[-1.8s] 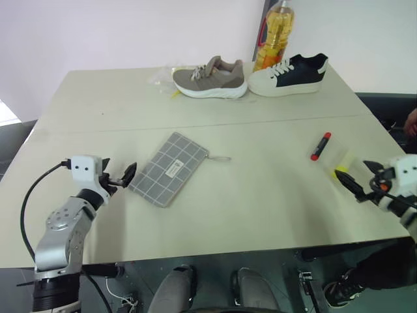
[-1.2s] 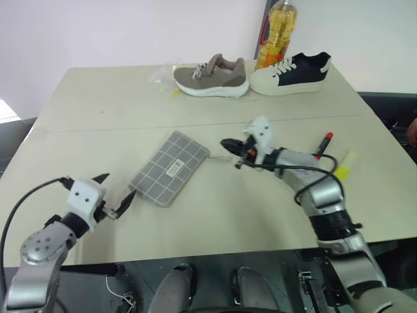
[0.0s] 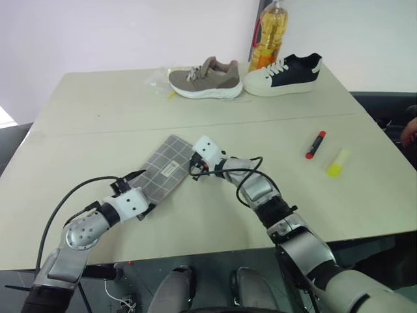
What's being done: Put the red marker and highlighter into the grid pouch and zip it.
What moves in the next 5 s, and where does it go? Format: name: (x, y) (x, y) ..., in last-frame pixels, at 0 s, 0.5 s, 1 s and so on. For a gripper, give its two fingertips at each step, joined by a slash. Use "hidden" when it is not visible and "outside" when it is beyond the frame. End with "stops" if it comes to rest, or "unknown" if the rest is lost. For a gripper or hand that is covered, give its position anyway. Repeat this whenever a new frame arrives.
grey grid pouch: (164, 171) (177, 160) (192, 153) (199, 154) (205, 153) (213, 149) (219, 146) (225, 142) (219, 138) (212, 138) (213, 145)
red and black marker: (321, 147) (321, 147) (321, 147) (321, 147) (321, 147) (321, 147) (321, 147) (321, 147) (306, 124) (273, 122) (261, 135)
left gripper: (146, 170)/(158, 199) (161, 170)/(167, 180) (174, 166)/(178, 168) (181, 166)/(186, 168) (190, 166)/(194, 169) (197, 164)/(201, 167) (201, 162)/(204, 165) (204, 160)/(207, 163) (197, 157)/(200, 159) (191, 154)/(194, 157) (194, 158)/(197, 160)
right gripper: (191, 163)/(194, 159) (208, 138)/(212, 134) (225, 136)/(234, 127) (226, 142)/(231, 136) (219, 155)/(222, 152) (242, 153)/(249, 150) (275, 146)/(288, 142) (304, 142)/(324, 138) (302, 127)/(312, 123) (279, 128)/(283, 122) (267, 140)/(270, 133)

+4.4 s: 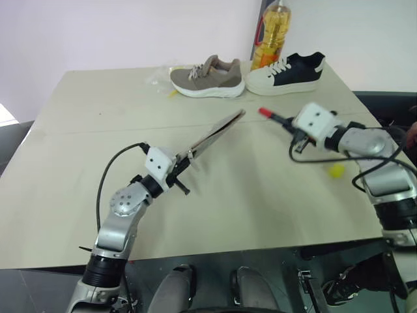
grey grid pouch: (212, 136) (212, 144) (217, 149) (223, 154) (228, 152) (233, 151) (232, 145) (232, 143) (230, 143) (233, 151) (236, 152)
red and black marker: (276, 118) (261, 134) (258, 140) (251, 149) (246, 149) (242, 149) hidden hidden hidden hidden hidden
yellow highlighter: (344, 165) (344, 165) (344, 165) (344, 165) (344, 165) (344, 165) (331, 149) (314, 130) (286, 132) (266, 147) (261, 157)
left gripper: (190, 154)/(194, 156) (193, 157)/(197, 159) (197, 161)/(200, 164) (200, 165)/(203, 168) (205, 164)/(208, 166) (210, 162)/(213, 164) (209, 157)/(213, 160) (210, 155)/(213, 157) (207, 154)/(211, 157) (209, 161)/(213, 164) (212, 163)/(216, 166)
right gripper: (283, 125)/(287, 119) (267, 139)/(270, 132) (265, 144)/(267, 137) (262, 149)/(265, 142) (277, 144)/(287, 130) (292, 138)/(309, 119) (309, 140)/(328, 128) (311, 137)/(322, 128) (293, 142)/(298, 133) (275, 152)/(276, 142) (266, 156)/(268, 142)

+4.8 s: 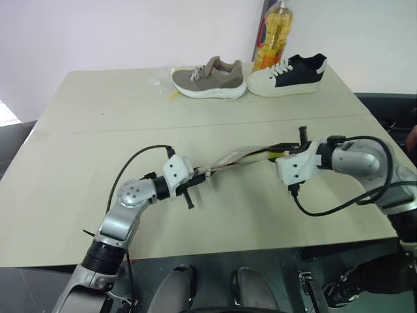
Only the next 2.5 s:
grey grid pouch: (236, 158) (235, 144) (235, 130) (237, 130) (233, 142) (231, 153)
left gripper: (212, 168)/(216, 171) (213, 154)/(216, 157) (216, 142)/(219, 144) (219, 142)/(222, 144) (210, 151)/(215, 154) (201, 157)/(208, 163)
right gripper: (268, 159)/(268, 147) (263, 152)/(269, 134) (250, 149)/(260, 130) (229, 151)/(236, 144) (258, 137)/(262, 133) (279, 134)/(284, 128)

